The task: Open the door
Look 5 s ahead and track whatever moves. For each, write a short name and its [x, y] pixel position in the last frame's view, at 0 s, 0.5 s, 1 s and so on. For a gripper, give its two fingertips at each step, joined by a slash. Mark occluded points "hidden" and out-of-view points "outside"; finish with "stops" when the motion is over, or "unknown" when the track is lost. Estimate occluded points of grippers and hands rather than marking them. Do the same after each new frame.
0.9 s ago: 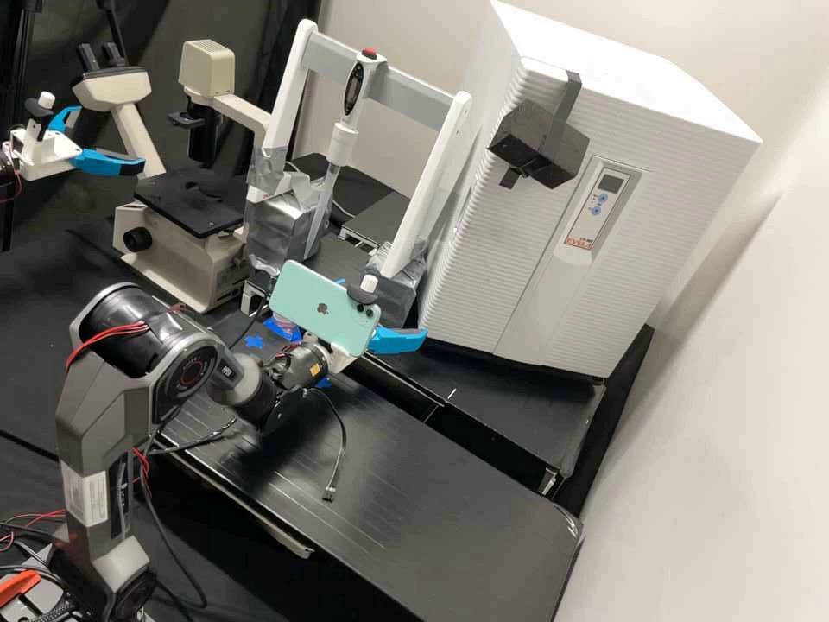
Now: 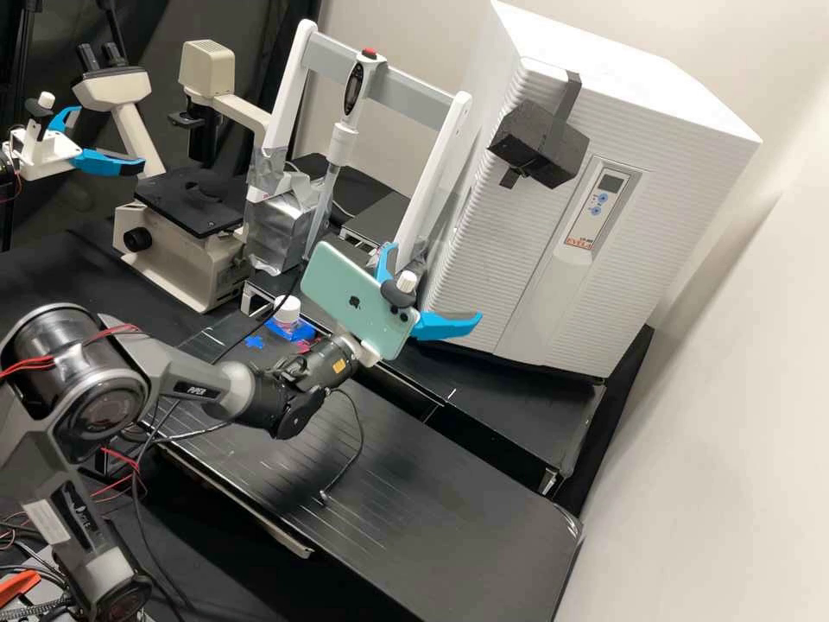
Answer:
right gripper: [482, 314]/[396, 245] [517, 274]/[436, 201] [537, 254]/[459, 184] [544, 264]/[468, 195] [541, 260]/[470, 195] [533, 247]/[469, 196] [519, 240]/[468, 200] [506, 229]/[468, 202] [501, 223]/[468, 202] [500, 222]/[468, 203] [505, 239]/[475, 221]

